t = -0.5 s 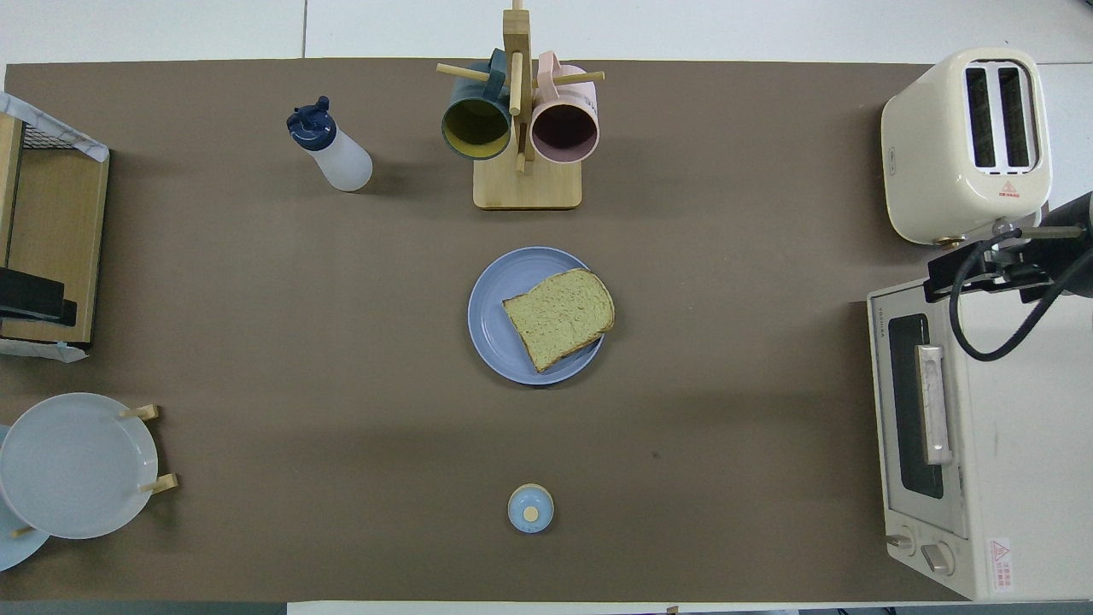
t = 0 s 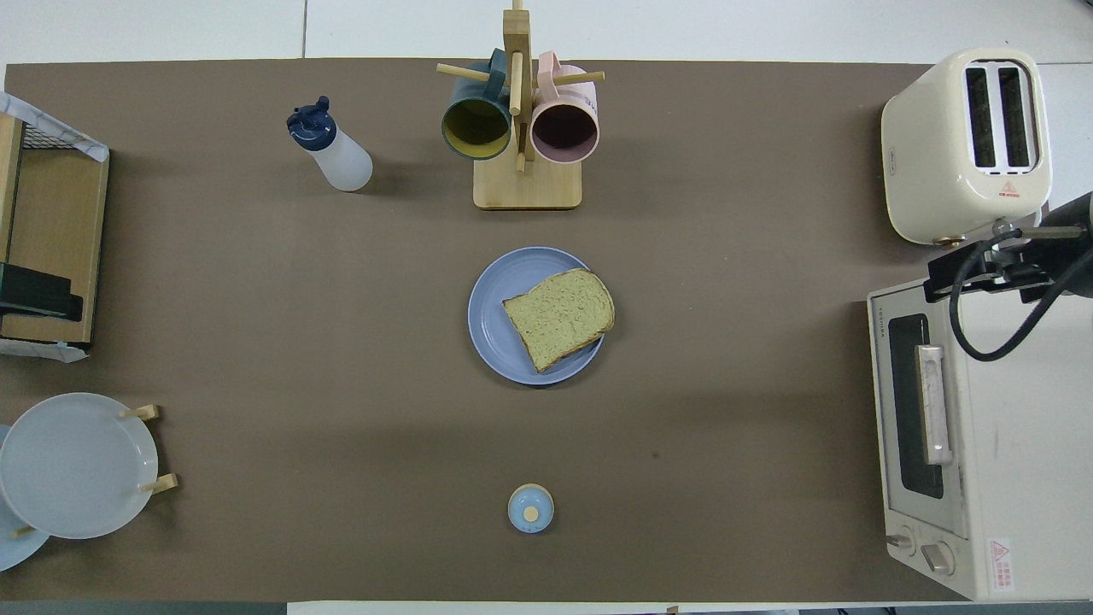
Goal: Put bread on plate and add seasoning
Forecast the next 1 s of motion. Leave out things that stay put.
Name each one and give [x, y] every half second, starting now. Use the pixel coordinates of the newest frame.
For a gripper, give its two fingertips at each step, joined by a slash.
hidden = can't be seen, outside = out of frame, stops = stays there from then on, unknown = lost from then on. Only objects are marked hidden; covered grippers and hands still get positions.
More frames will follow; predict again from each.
robot's left gripper: [79, 302]/outside [107, 280]/[8, 284] [100, 290]/[0, 294]

